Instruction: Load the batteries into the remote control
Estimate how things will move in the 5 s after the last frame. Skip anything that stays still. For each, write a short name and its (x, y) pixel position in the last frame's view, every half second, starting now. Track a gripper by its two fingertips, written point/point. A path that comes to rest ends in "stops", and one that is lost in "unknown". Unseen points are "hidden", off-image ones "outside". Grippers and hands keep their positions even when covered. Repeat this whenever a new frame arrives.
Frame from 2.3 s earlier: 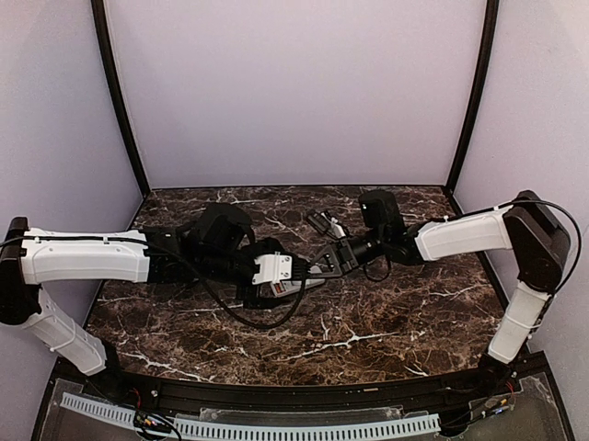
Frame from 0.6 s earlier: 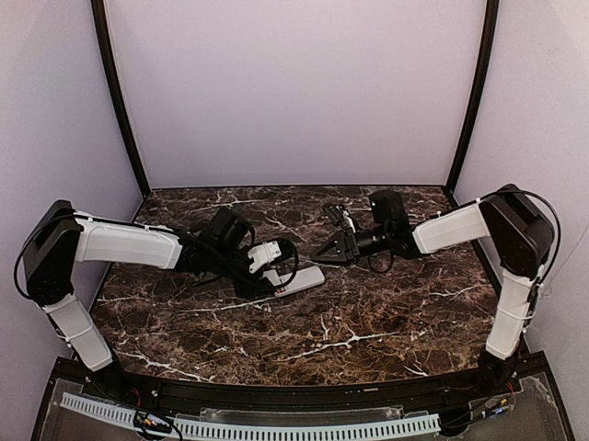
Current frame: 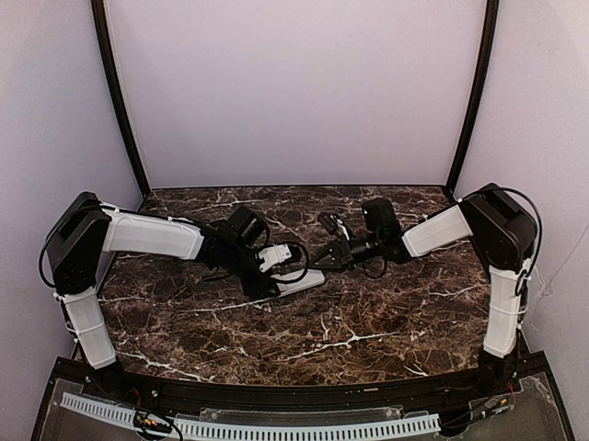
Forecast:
white remote control: (297, 280) (297, 280) (297, 280) (297, 280) (297, 280) (297, 285) (297, 295) (298, 309) stops
white battery cover: (277, 282) (278, 282) (279, 282) (277, 278) (271, 262) (265, 257) (259, 256) (259, 276) (267, 301) (275, 308) (277, 311)
robot's left gripper: (272, 278)/(278, 294) (272, 278)/(278, 293) (274, 279)/(279, 293) (274, 278)/(279, 293) (266, 256)/(272, 271) (255, 251)/(263, 266) (255, 249)/(263, 265) (255, 272)/(258, 290) (265, 298)/(265, 316) (270, 303)/(271, 320) (271, 302)/(273, 319)
robot's right gripper: (308, 265)/(309, 266) (305, 267)/(306, 268) (304, 269)/(304, 270) (302, 248)/(305, 251) (285, 255)/(290, 257) (283, 271)/(288, 270) (284, 292)/(286, 288) (287, 311)/(287, 306) (303, 291)/(306, 289) (314, 281)/(317, 281) (315, 277)/(319, 278)

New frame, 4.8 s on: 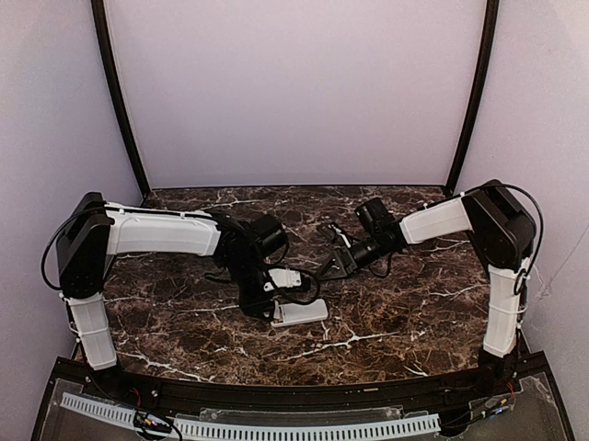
robot's left gripper: (269, 303)/(271, 320) (272, 304)/(274, 321) (274, 304)/(275, 321) (273, 306)/(274, 324) (274, 306)/(276, 324) (274, 306)/(276, 325) (261, 290)/(264, 321) (258, 296)/(263, 332) (261, 300)/(265, 331) (262, 306)/(265, 333) (265, 308)/(267, 325)

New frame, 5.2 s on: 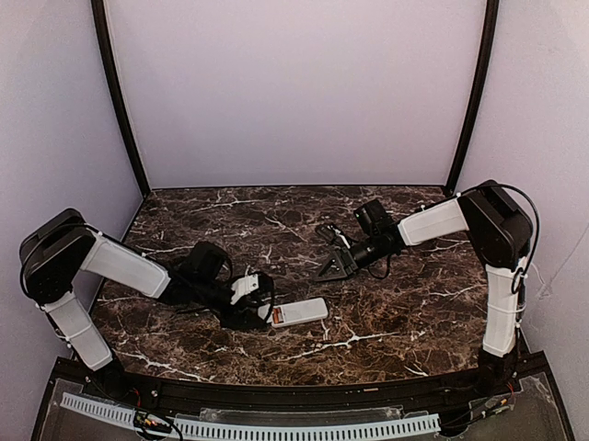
white battery cover: (265, 313) (274, 284) (282, 280) (284, 280) (284, 276) (283, 273) (283, 275) (281, 281) (271, 297) (271, 305) (275, 309)
robot's left gripper: (264, 307)/(265, 324) (272, 277)/(274, 296) (280, 272)/(283, 292) (282, 271)/(285, 291) (279, 265)/(284, 295) (279, 259)/(282, 292) (281, 265)/(283, 286) (275, 274)/(277, 294) (265, 294)/(268, 312) (267, 301)/(269, 319) (271, 303)/(273, 321)
robot's right gripper: (315, 279)/(317, 280) (310, 276)/(312, 281) (294, 271)/(293, 277) (286, 277)/(286, 282) (283, 279)/(283, 279) (285, 277)/(284, 277) (285, 276)/(285, 277) (302, 266)/(301, 275) (318, 241)/(328, 239) (344, 222)/(351, 228) (343, 223)/(348, 230)

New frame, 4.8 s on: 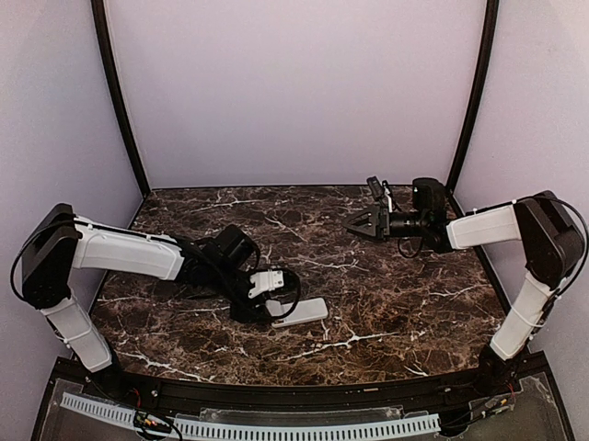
robot's left gripper: (270, 303)/(272, 321) (273, 303)/(274, 321) (273, 305)/(274, 323) (274, 305)/(275, 323) (274, 306)/(275, 323) (272, 308)/(273, 329) (272, 300)/(274, 331) (249, 256)/(266, 285) (229, 254)/(256, 265) (244, 282)/(258, 284) (251, 286)/(260, 286)
robot's right gripper: (343, 223)/(348, 229) (343, 224)/(347, 230) (343, 224)/(347, 231) (343, 224)/(346, 231) (343, 224)/(346, 231) (343, 225)/(346, 232) (342, 227)/(346, 233) (322, 250)/(327, 244) (300, 279)/(302, 271) (301, 298)/(302, 291) (303, 302)/(304, 296)

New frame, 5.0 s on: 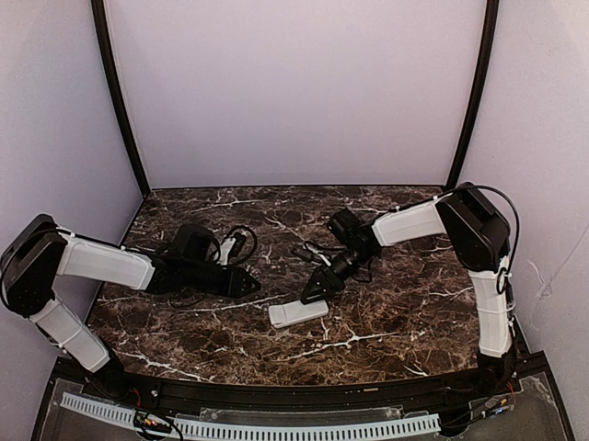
robot's left gripper: (251, 286)/(260, 287) (255, 293)/(261, 294) (263, 292)/(272, 293) (269, 297)/(277, 298) (271, 300)/(278, 301) (272, 301)/(277, 302) (273, 304)/(277, 305) stops
robot's right gripper: (303, 303)/(304, 297) (307, 309)/(308, 304) (307, 316)/(308, 310) (298, 301)/(300, 296) (292, 295)/(294, 291) (298, 311)/(301, 305) stops

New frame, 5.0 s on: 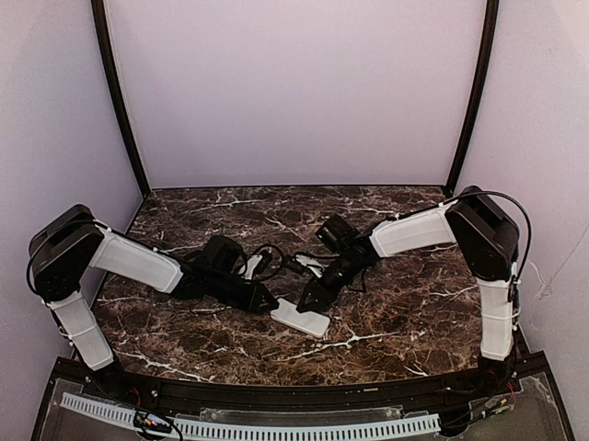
robot's left gripper: (274, 307)/(278, 307) (274, 308)/(278, 309) (274, 309)/(278, 310) (274, 309)/(278, 310) (274, 309)/(278, 310) (275, 308)/(278, 309) (277, 309)/(279, 310) (277, 310)/(279, 311) (270, 328)/(279, 332) (248, 311)/(270, 324) (275, 299)/(286, 329)
robot's right gripper: (300, 311)/(302, 308) (300, 311)/(302, 308) (299, 313)/(303, 308) (315, 308)/(325, 298) (330, 333)/(339, 331) (324, 334)/(330, 333) (325, 335)/(329, 335) (327, 332)/(331, 332) (330, 306)/(337, 306) (328, 290)/(341, 291) (348, 251)/(367, 247)

